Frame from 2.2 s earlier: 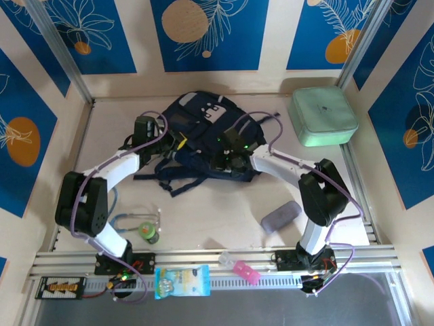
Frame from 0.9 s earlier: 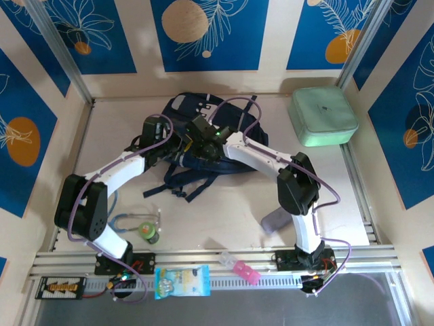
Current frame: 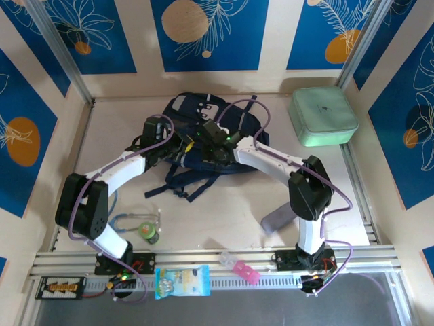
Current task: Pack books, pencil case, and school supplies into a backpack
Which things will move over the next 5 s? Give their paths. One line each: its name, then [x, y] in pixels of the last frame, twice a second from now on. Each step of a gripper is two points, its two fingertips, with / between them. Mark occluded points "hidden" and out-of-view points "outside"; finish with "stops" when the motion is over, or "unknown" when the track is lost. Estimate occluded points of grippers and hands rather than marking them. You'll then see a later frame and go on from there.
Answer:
navy blue backpack: [214, 134] [214, 134] [213, 134] [212, 134] [210, 134] [206, 134] [203, 133] [195, 132] [187, 132] stops
left gripper: [190, 147]/[187, 149] [191, 147]/[188, 149] [189, 147]/[187, 149] [188, 147]/[185, 149] [184, 146]/[181, 148] [175, 143]/[172, 148] [167, 140]/[163, 147] [169, 143]/[166, 150] [171, 147]/[170, 152] [172, 147]/[171, 153] [175, 146]/[173, 151]
right gripper: [203, 156]/[206, 158] [220, 159]/[223, 162] [215, 158]/[219, 161] [217, 161]/[220, 164] [215, 158]/[218, 162] [213, 154]/[216, 158] [211, 150]/[214, 155] [195, 152]/[198, 156] [178, 153]/[182, 156] [183, 154]/[187, 157] [207, 153]/[210, 156]

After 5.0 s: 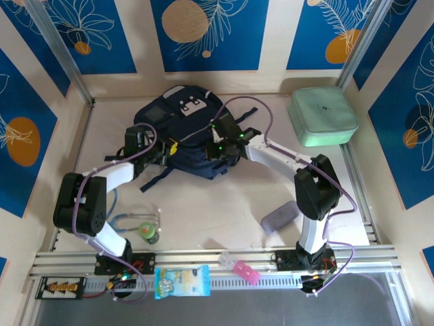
navy blue backpack: [189, 131] [197, 136] [217, 144] [214, 145] [214, 145] [213, 145] [213, 145] [212, 145] stops
left gripper: [175, 146]/[173, 151] [179, 147]/[177, 153] [184, 143]/[181, 149] [155, 143]/[149, 155] [172, 156]/[167, 164] [173, 154]/[169, 161] [174, 152]/[170, 158] stops
right gripper: [207, 153]/[210, 156] [220, 156]/[223, 160] [219, 175]/[223, 178] [189, 167]/[193, 170] [186, 166]/[191, 170] [198, 169]/[203, 172] [210, 171]/[214, 175] [222, 167]/[225, 170] [234, 157]/[237, 160] [242, 147]/[245, 150] [237, 140]/[241, 144]

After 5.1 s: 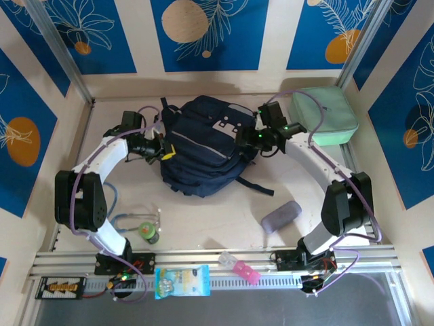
right gripper: [236, 138]/[240, 143] [221, 144]/[226, 148] [216, 150]/[223, 152] [213, 166]/[219, 166] [218, 173]/[223, 172] [223, 174]/[227, 173] [223, 175]/[227, 174] [220, 175]/[224, 174] [220, 174]/[225, 173] [216, 174]/[220, 173] [211, 174]/[216, 174]

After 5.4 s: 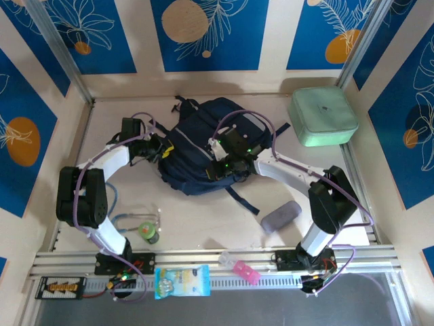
navy blue backpack: [213, 146] [213, 146] [212, 146] [212, 145] [211, 144] [211, 144] [212, 145] [214, 144] [219, 145] [224, 147] [224, 147]
left gripper: [171, 146]/[167, 152] [175, 151]/[169, 158] [195, 167]/[191, 169] [209, 174]/[205, 175] [213, 173]/[209, 174] [213, 173]/[210, 174] [205, 172]/[203, 173] [200, 169]/[197, 171] [213, 170]/[210, 170] [227, 171]/[226, 170] [227, 172]/[229, 171]
right gripper: [207, 174]/[212, 174] [216, 164]/[225, 170] [221, 157]/[229, 165] [221, 156]/[225, 162] [222, 156]/[226, 160] [222, 156]/[226, 160] [224, 153]/[228, 158] [230, 146]/[234, 151] [240, 149]/[246, 157] [250, 159]/[256, 170] [244, 161]/[249, 169]

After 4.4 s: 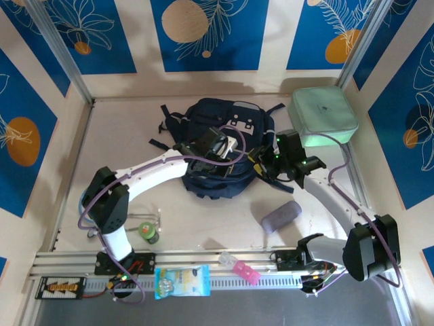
left gripper: [227, 171]/[225, 170] [227, 172]/[229, 170] [224, 174]/[229, 172] [222, 174]/[228, 172] [219, 174]/[227, 172] [217, 175]/[227, 173] [210, 173]/[216, 171] [199, 167]/[203, 165] [189, 157]/[188, 158] [180, 153]/[176, 156] [179, 153]/[175, 157]
right gripper: [251, 158]/[258, 170] [244, 161]/[249, 170] [245, 161]/[248, 166] [246, 161]/[251, 168] [248, 160]/[255, 170] [250, 160]/[258, 171] [251, 159]/[257, 165] [240, 152]/[245, 157] [242, 151]/[248, 156] [263, 183]/[281, 200] [273, 204]/[294, 227]

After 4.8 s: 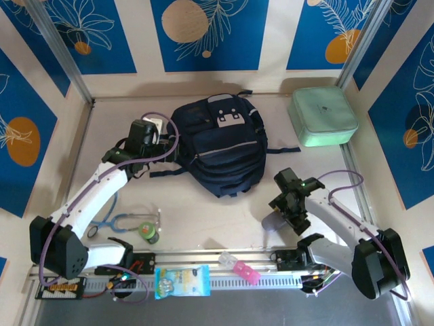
gray-purple pencil case: [281, 216] [280, 214] [280, 212] [280, 204] [280, 197] [277, 189] [262, 167] [240, 144] [231, 137] [229, 135] [226, 133]
left gripper: [177, 153]/[173, 157] [183, 153]/[179, 157] [193, 152]/[188, 157] [217, 159]/[212, 160] [228, 161]/[226, 159] [227, 154]/[229, 152] [226, 137]/[229, 137] [228, 126]/[232, 126] stops
right gripper: [272, 204]/[297, 230] [273, 204]/[290, 223] [275, 204]/[286, 216] [277, 197]/[285, 208] [278, 190]/[285, 201] [275, 182]/[282, 193] [260, 160]/[267, 170] [239, 139]/[245, 147] [241, 134]/[248, 149] [235, 134]/[242, 145] [230, 133]/[236, 141]

